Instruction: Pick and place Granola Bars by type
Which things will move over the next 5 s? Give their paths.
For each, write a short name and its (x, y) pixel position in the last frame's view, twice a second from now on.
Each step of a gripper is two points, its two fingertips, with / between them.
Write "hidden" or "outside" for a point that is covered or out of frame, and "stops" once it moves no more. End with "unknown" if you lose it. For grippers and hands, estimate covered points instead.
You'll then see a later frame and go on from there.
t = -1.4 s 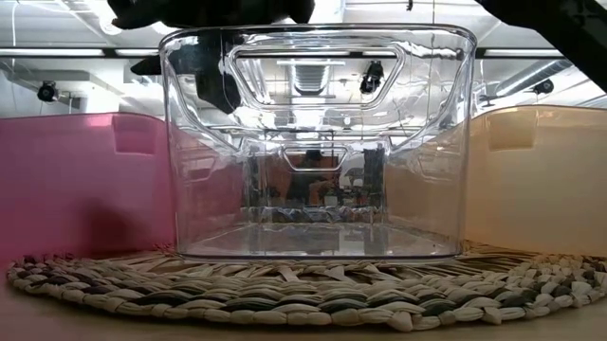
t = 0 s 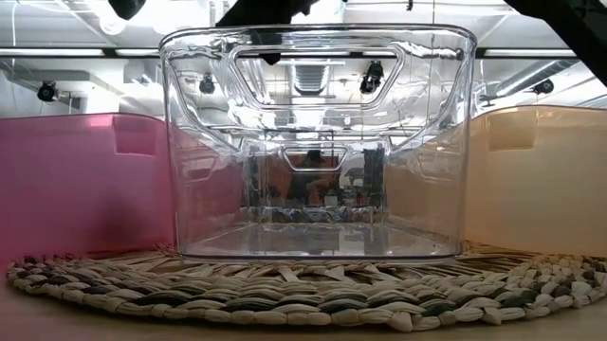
robot's left gripper: outside outside outside outside outside (234, 10)/outside (241, 39)/(245, 30) (238, 87)/(244, 81) (238, 140)/(243, 136) (233, 183)/(239, 181) (227, 207)/(233, 206)
robot's right gripper: (222, 28)/(222, 28) (231, 7)/(231, 7) (273, 10)/(273, 10) (337, 20)/(337, 20) (369, 27)/(369, 27) (369, 26)/(369, 26) (370, 27)/(370, 27) (370, 29)/(370, 29) (374, 37)/(374, 37) stops

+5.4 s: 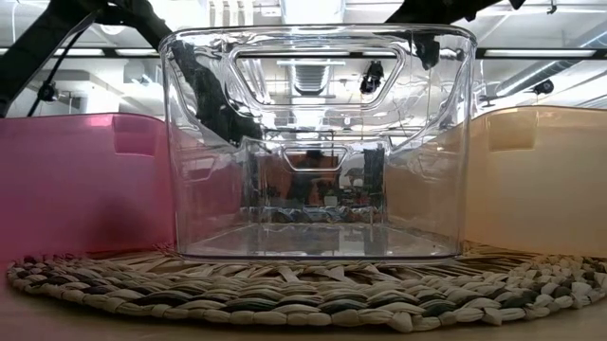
robot's left gripper: (224, 213)/(230, 212) (221, 213)/(227, 213) (223, 214)/(229, 214) (218, 220)/(224, 220) (219, 221)/(222, 221) (220, 221)/(222, 221) (217, 212)/(217, 212) (218, 199)/(219, 198) (228, 152)/(228, 152) (243, 107)/(243, 106) (256, 63)/(257, 61)

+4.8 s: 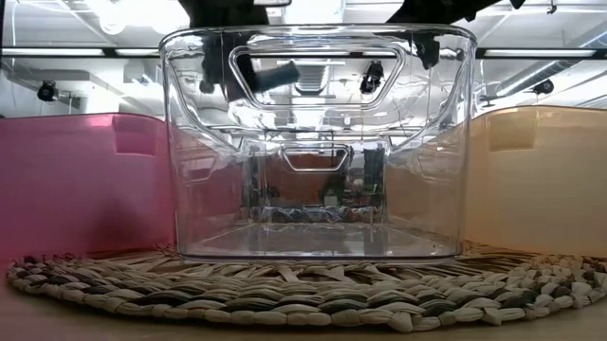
blue-wrapped granola bar: (263, 81) (243, 41) (210, 15) (168, 20) (153, 69) hidden hidden hidden hidden hidden hidden
robot's left gripper: (251, 85)/(252, 83) (236, 47)/(236, 44) (198, 19)/(196, 16) (142, 15)/(139, 11) (119, 58)/(115, 53) (109, 107)/(94, 90) (126, 99)/(112, 82) (147, 82)/(147, 82) (225, 55)/(225, 55) (250, 13)/(250, 13) (229, 13)/(229, 13)

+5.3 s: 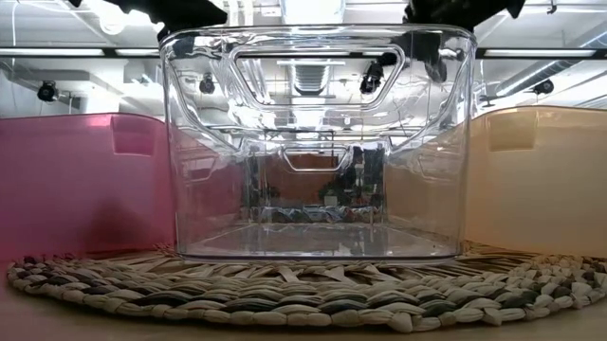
brown-wrapped granola bar: (358, 215) (358, 215) (358, 215) (358, 215) (358, 215) (358, 215) (359, 214) (360, 200) (371, 138) (375, 76) (421, 45)
robot's right gripper: (377, 65)/(377, 65) (372, 118)/(372, 118) (367, 160)/(379, 164) (374, 176)/(398, 178) (380, 201)/(403, 201) (382, 216)/(404, 215) (387, 223)/(401, 223) (389, 208)/(392, 209) (376, 147)/(379, 148) (364, 82)/(366, 84) (369, 48)/(370, 52)

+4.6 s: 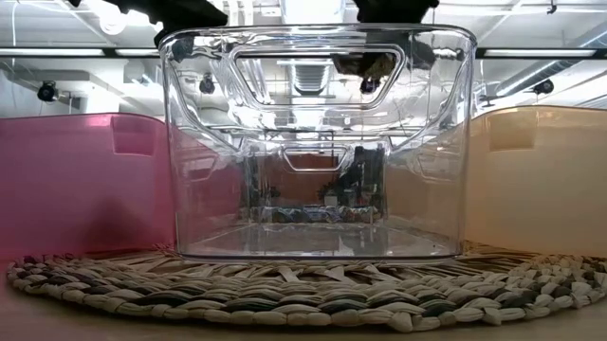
brown-wrapped granola bar: (376, 63) (433, 41) (489, 18) (533, 31) hidden hidden hidden hidden hidden hidden hidden
robot's left gripper: (223, 17)/(223, 17) (223, 17)/(223, 17) (222, 17)/(222, 17) (222, 17)/(222, 17) (222, 16)/(222, 16) outside outside outside outside outside (250, 14)/(251, 8)
robot's right gripper: (363, 75)/(365, 78) (380, 43)/(381, 46) (501, 26)/(500, 31) (531, 49)/(529, 54) (553, 106)/(545, 122) (451, 29)/(448, 54) outside (374, 2)/(374, 2) (367, 0)/(367, 0) (366, 8)/(366, 8) (372, 16)/(372, 16)

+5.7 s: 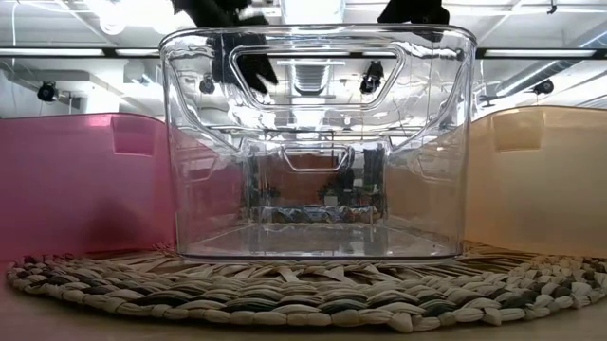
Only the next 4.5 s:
robot's left gripper: (266, 90)/(274, 80) (268, 133)/(280, 126) (263, 172)/(277, 168) (259, 192)/(273, 191) (256, 201)/(270, 201) (247, 211)/(260, 212) (252, 212)/(265, 212) (247, 218)/(260, 218) (247, 219)/(256, 219) (249, 219)/(255, 219)

